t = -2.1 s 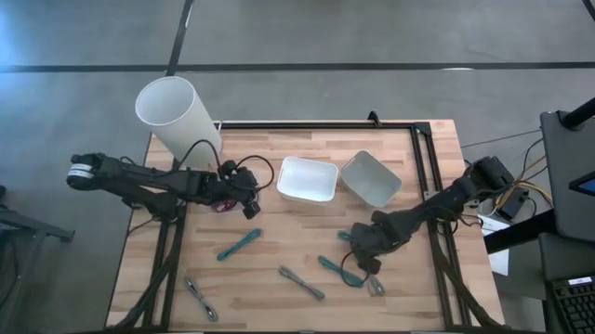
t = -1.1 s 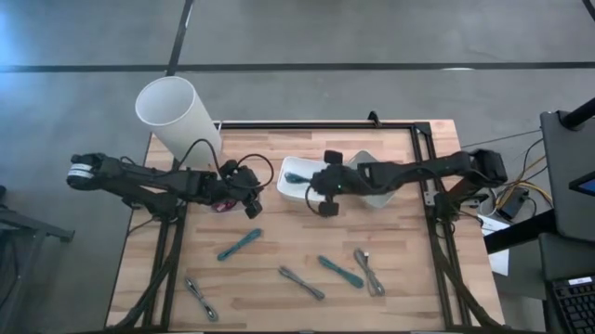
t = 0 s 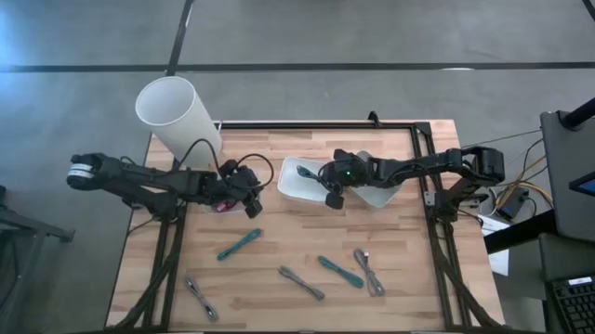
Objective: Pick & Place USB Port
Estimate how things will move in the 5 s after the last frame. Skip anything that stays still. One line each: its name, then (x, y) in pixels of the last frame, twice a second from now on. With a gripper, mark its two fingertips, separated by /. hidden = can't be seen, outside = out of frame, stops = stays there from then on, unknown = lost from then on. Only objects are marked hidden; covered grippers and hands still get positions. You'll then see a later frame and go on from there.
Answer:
teal coiled cable: (317, 179) (312, 180) (308, 182) stops
robot's left gripper: (260, 181)/(263, 186) (260, 181)/(263, 186) (260, 182)/(263, 187) (268, 195)/(270, 200) (251, 224)/(253, 230) (236, 235)/(238, 240) (234, 238)/(236, 242) (244, 242)/(245, 247) (241, 242)/(242, 247) stops
robot's right gripper: (318, 181)/(318, 180) (318, 182)/(319, 180) (316, 180)/(317, 178) (315, 185)/(315, 182) (314, 205)/(314, 203) stops

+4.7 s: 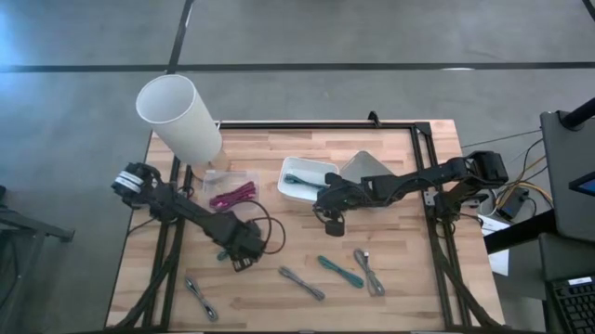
teal coiled cable: (239, 244) (240, 243) (275, 216) (311, 186) hidden hidden hidden hidden hidden hidden (302, 186)
robot's left gripper: (236, 240)/(240, 250) (240, 245)/(240, 246) (268, 233)/(268, 235) (291, 201)/(291, 202) (309, 177)/(308, 179) (296, 177)/(295, 180) (301, 177)/(300, 183) (304, 177)/(303, 184) (300, 186)/(300, 194) (292, 206)/(292, 214) (283, 212)/(282, 220)
robot's right gripper: (313, 210)/(314, 207) (313, 210)/(313, 207) (322, 220)/(322, 217) (337, 241)/(336, 239) (344, 244)/(344, 242) (344, 245)/(344, 242) (336, 247)/(336, 245) (338, 259)/(338, 256) (340, 264)/(340, 261) (342, 277)/(342, 274) (339, 272)/(339, 270)

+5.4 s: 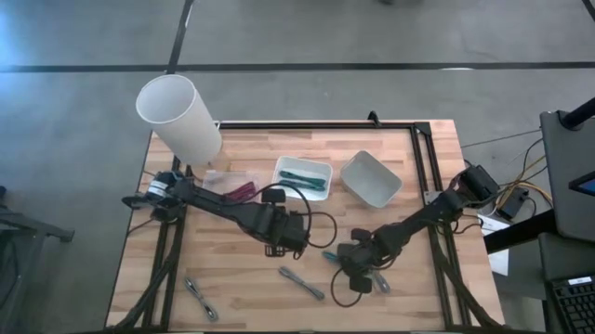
teal coiled cable: (347, 264) (348, 263) (348, 263) (347, 262) (347, 260) (328, 232) (309, 198) (299, 180) (297, 185) (299, 191) (299, 194)
robot's left gripper: (280, 214)/(280, 222) (280, 216)/(280, 224) (281, 217)/(281, 225) (282, 217)/(283, 225) (282, 220)/(282, 228) (275, 213)/(275, 221) (270, 197)/(271, 205) (271, 200)/(274, 207) (272, 207)/(274, 214) (271, 207)/(274, 215) (277, 209)/(279, 216)
robot's right gripper: (350, 268)/(350, 265) (345, 263)/(345, 260) (349, 261)/(348, 257) (345, 264)/(346, 255) (346, 259)/(346, 258) (327, 237)/(327, 236) (304, 195)/(304, 193) (298, 178)/(298, 176) (296, 186)/(296, 184) (297, 187)/(297, 179) (306, 194)/(306, 185)

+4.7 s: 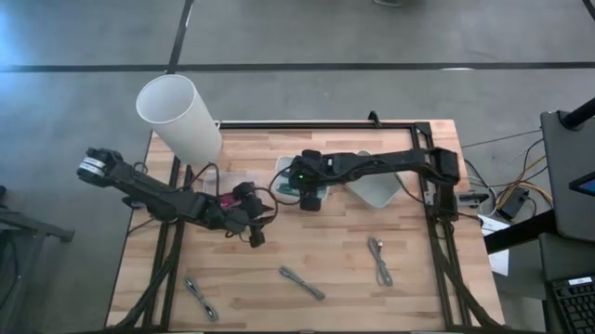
gray coiled cable: (380, 263) (380, 263) (380, 263) (380, 263) (380, 263) (380, 263) (380, 263) (377, 242) (371, 208) (371, 178) (371, 174)
robot's left gripper: (272, 208)/(275, 215) (278, 210)/(281, 217) (279, 212)/(282, 219) (281, 209)/(284, 216) (293, 195)/(296, 203) stops
robot's right gripper: (299, 188)/(300, 180) (318, 200)/(318, 192) (353, 226)/(355, 220) (370, 251)/(375, 245) (381, 266)/(387, 261) (377, 266)/(383, 261) (375, 266)/(381, 261) (375, 263)/(376, 261) (364, 222)/(364, 222) (366, 173)/(366, 173) (367, 179)/(367, 179)

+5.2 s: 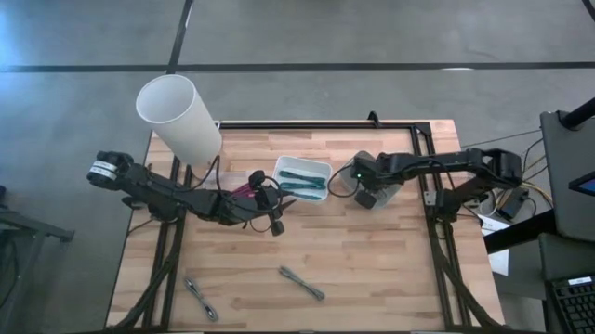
gray coiled cable: (302, 283) (302, 283) (302, 283) (302, 283) (302, 283) (302, 283) (302, 283) (302, 283) (303, 280) (305, 278) (318, 253)
robot's left gripper: (292, 191)/(295, 198) (291, 192)/(294, 199) (291, 192)/(294, 199) (291, 192)/(294, 199) (295, 203)/(297, 211) (299, 197)/(301, 204) (297, 202)/(299, 210) (296, 203)/(298, 210) (295, 203)/(297, 211) stops
robot's right gripper: (367, 184)/(367, 184) (367, 188)/(367, 188) (365, 189)/(367, 184) (353, 197)/(355, 192) (350, 202)/(353, 196) (339, 211)/(340, 204) (323, 253)/(323, 245) (302, 276)/(303, 268) (299, 283)/(300, 275) (303, 277)/(303, 273) (316, 246)/(316, 246)

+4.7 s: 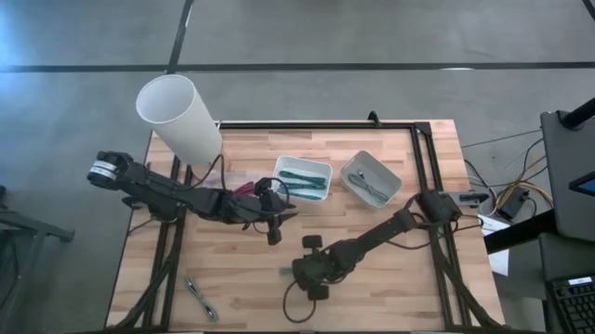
gray coiled cable: (305, 277) (326, 238) (360, 186) (363, 184) (365, 183) (365, 184) (365, 186) (365, 186) (365, 186) hidden (365, 186)
robot's left gripper: (295, 205)/(296, 213) (294, 208)/(296, 215) (293, 208)/(295, 216) (293, 208)/(295, 216) (293, 208)/(295, 216) (293, 208)/(295, 216) (293, 208)/(295, 216) (285, 212)/(287, 219) (241, 260)/(242, 268) (218, 285)/(218, 293) (204, 300)/(202, 308)
robot's right gripper: (304, 269)/(304, 269) (325, 233)/(325, 232) (357, 187)/(357, 186) (368, 172)/(368, 172) (364, 181)/(364, 181) (365, 184)/(367, 182) (362, 186)/(365, 182) (355, 182)/(359, 176) (331, 192)/(333, 185) (330, 199)/(331, 192) (329, 204)/(331, 198)

